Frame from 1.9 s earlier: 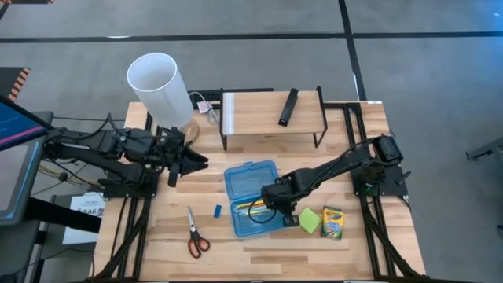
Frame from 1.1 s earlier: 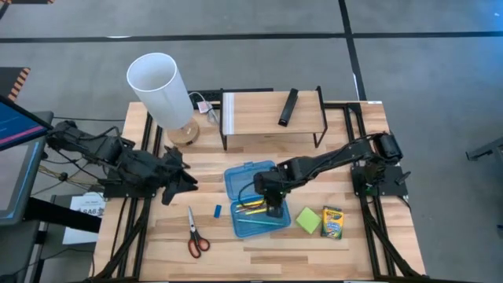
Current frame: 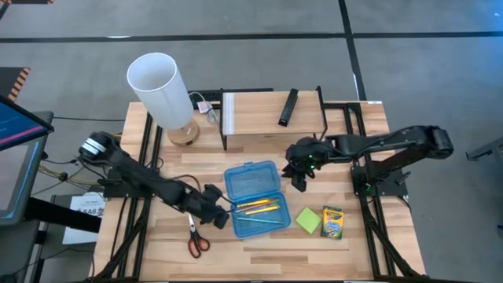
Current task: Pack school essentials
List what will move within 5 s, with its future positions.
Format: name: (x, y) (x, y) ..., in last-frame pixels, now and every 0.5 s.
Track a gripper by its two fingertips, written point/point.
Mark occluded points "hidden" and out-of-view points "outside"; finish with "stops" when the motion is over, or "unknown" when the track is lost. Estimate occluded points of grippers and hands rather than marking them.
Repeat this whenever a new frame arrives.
robot's left gripper: (219, 212)/(227, 218) (216, 213)/(225, 218) (213, 208)/(222, 212) (212, 210)/(222, 214) (209, 209)/(217, 212) (212, 211)/(213, 211) (210, 208)/(211, 208) (214, 208)/(216, 209) stops

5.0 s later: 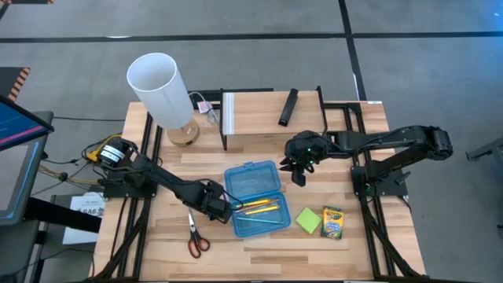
robot's left gripper: (211, 207)/(218, 211) (210, 206)/(216, 210) (212, 208)/(214, 209) (212, 208)/(214, 209) (215, 204)/(216, 205) (233, 203)/(234, 204) (243, 200)/(244, 201) (244, 204)/(246, 208) (243, 201)/(247, 208) (218, 198)/(223, 205) (213, 205)/(219, 212)
robot's right gripper: (280, 170)/(280, 164) (280, 169)/(280, 163) (280, 169)/(280, 163) (279, 169)/(280, 163) (279, 166)/(280, 161) (279, 161)/(280, 156) stops

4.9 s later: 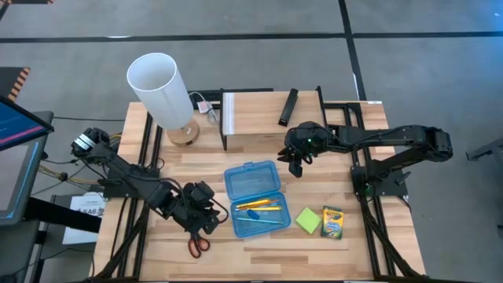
robot's left gripper: (214, 205)/(219, 211) (213, 207)/(218, 214) (214, 210)/(219, 217) (201, 230)/(205, 236) (190, 229)/(189, 242) (192, 224)/(187, 237) (192, 224)/(187, 237) (191, 224)/(186, 236) (193, 227)/(186, 239) (201, 235)/(193, 247) (201, 233)/(195, 242)
robot's right gripper: (277, 160)/(278, 155) (277, 160)/(278, 155) (276, 164)/(277, 158) (275, 165)/(275, 160) (275, 166)/(275, 160) (274, 165)/(276, 160) (274, 164)/(275, 160) (273, 167)/(275, 162) stops

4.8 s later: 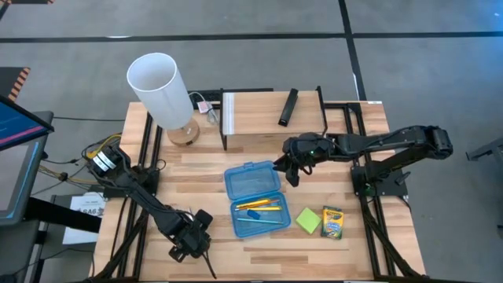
red and black scissors: (196, 237) hidden hidden hidden hidden (207, 218) (218, 204) (234, 198) (254, 202) (263, 209) (264, 209)
robot's left gripper: (201, 234)/(193, 245) (203, 229)/(200, 236) (205, 226)/(203, 232) (206, 226)/(204, 232) (205, 222)/(205, 229) (210, 216)/(210, 222) (222, 206)/(223, 212) (236, 197)/(238, 203) (260, 201)/(262, 207) (262, 207)/(265, 212) (263, 206)/(267, 214)
robot's right gripper: (273, 169)/(274, 164) (274, 170)/(275, 165) (273, 164)/(274, 159) (272, 157)/(274, 152) (272, 157)/(273, 152) (272, 156)/(273, 151) (273, 149)/(274, 144) (273, 142)/(275, 137) (284, 131)/(287, 126) (291, 126)/(293, 122) (291, 127)/(293, 123)

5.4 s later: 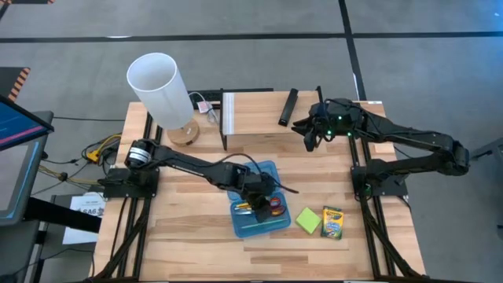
robot's left gripper: (265, 201)/(269, 209) (268, 181)/(271, 191) (266, 182)/(268, 193) (254, 179)/(256, 189) (246, 175)/(249, 185) (246, 174)/(249, 183) (247, 172)/(250, 180) (247, 173)/(250, 181) (247, 175)/(249, 184) (250, 177)/(251, 185) (250, 179)/(250, 188)
robot's right gripper: (291, 129)/(293, 124) (291, 129)/(293, 125) (291, 129)/(293, 125) (286, 134)/(288, 130) (283, 139)/(285, 135) (283, 141)/(285, 137) (283, 141)/(285, 137) (282, 142)/(285, 138) (284, 153)/(286, 149) (313, 189)/(315, 184) (325, 204)/(329, 197)

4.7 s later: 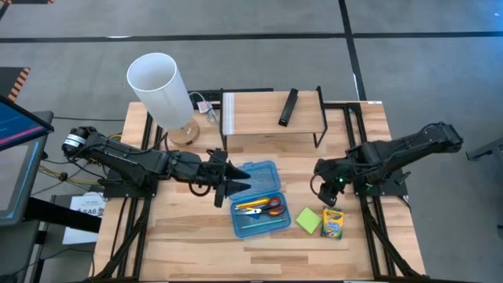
robot's left gripper: (250, 178)/(250, 186) (250, 179)/(250, 188) (249, 185)/(249, 194) (249, 188)/(248, 196) (248, 190)/(247, 199) (247, 192)/(246, 200) (247, 193)/(246, 201) (247, 193)/(246, 201) (248, 190)/(246, 198) stops
robot's right gripper: (319, 196)/(321, 192) (327, 211)/(335, 203) (313, 216)/(320, 209) (302, 225)/(307, 214) (300, 231)/(305, 219) (301, 229)/(307, 218) (302, 227)/(306, 219) (302, 226)/(304, 221) (300, 225)/(301, 223) (304, 222)/(304, 222) (305, 220)/(305, 220)

